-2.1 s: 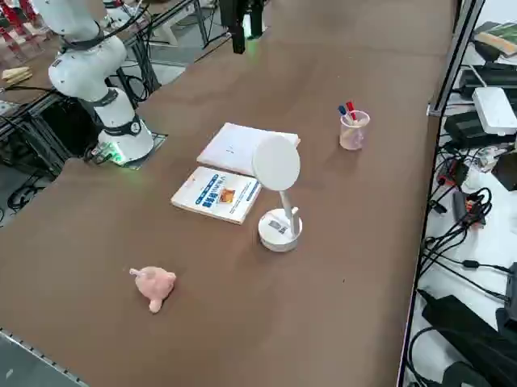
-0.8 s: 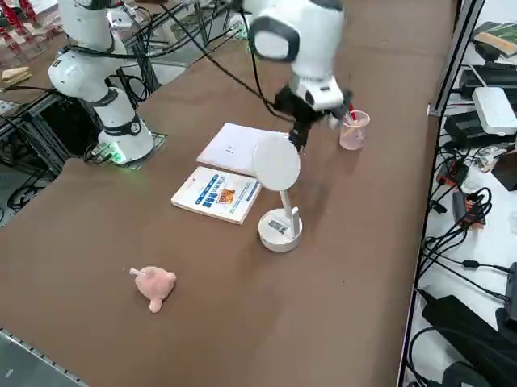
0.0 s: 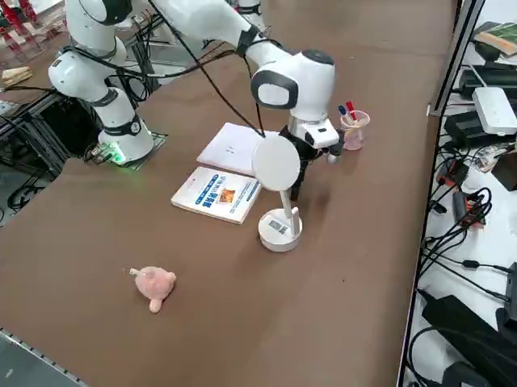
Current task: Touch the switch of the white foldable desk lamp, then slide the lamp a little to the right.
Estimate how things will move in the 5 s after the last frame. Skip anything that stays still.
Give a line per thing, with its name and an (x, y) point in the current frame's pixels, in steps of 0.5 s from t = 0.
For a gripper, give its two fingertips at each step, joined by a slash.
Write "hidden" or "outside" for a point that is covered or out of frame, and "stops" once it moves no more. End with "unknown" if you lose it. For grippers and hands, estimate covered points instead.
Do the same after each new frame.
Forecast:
gripper: (293, 200)/(300, 182) (289, 204)/(294, 187) (287, 209)/(290, 193) (283, 210)/(287, 194) (285, 211)/(289, 195) (281, 218)/(286, 202) (282, 217)/(287, 201) (284, 215)/(288, 199) (284, 215)/(288, 199) (289, 212)/(292, 196) (313, 199)/(308, 184)

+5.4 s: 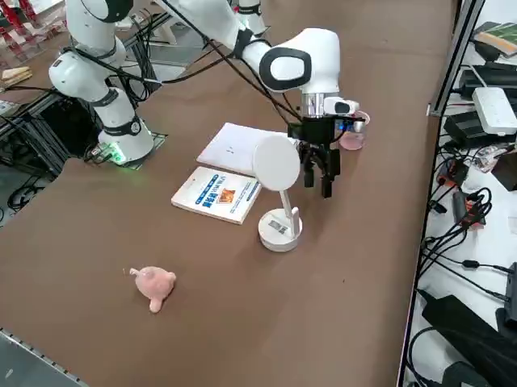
white foldable desk lamp: (279, 193) (279, 193) (279, 193) (279, 193) (279, 193) (277, 193) (267, 196) (248, 202) (229, 208) (222, 210) (225, 210)
gripper: (326, 197)/(309, 187) (326, 200)/(298, 194) (306, 209)/(276, 200) (305, 214)/(276, 206) (298, 221)/(286, 217) (296, 220)/(290, 218) (286, 215)/(281, 213) (252, 228)/(248, 225) (232, 242)/(230, 237) (234, 243)/(232, 238) (245, 244)/(237, 227)

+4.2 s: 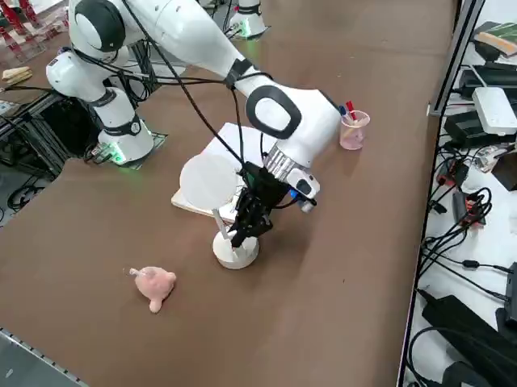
gripper: (233, 243)/(231, 239) (237, 244)/(234, 235) (259, 238)/(246, 216) (295, 200)/(275, 184) (300, 126)/(280, 114) (268, 60)/(261, 49) (214, 19)/(225, 8) (200, 8)/outside (221, 18)/(241, 3) (234, 20)/(253, 6) (246, 39)/(265, 24)

